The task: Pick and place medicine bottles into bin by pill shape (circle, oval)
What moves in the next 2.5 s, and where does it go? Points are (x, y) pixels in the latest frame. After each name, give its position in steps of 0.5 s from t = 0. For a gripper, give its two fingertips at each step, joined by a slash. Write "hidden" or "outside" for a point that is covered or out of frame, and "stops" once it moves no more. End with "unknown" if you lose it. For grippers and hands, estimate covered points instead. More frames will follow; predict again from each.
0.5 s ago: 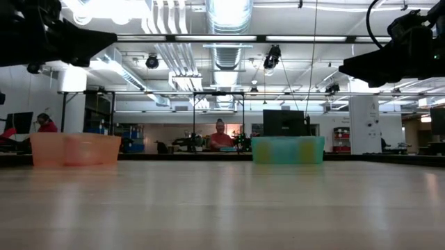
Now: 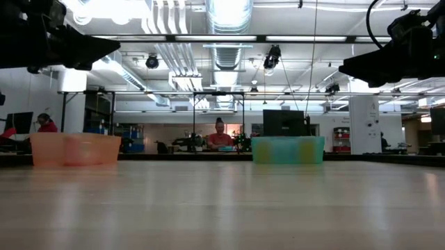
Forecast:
robot's left gripper: (123, 56)/(123, 56) (124, 63)/(124, 63) (125, 68)/(125, 68) (126, 74)/(126, 74) stops

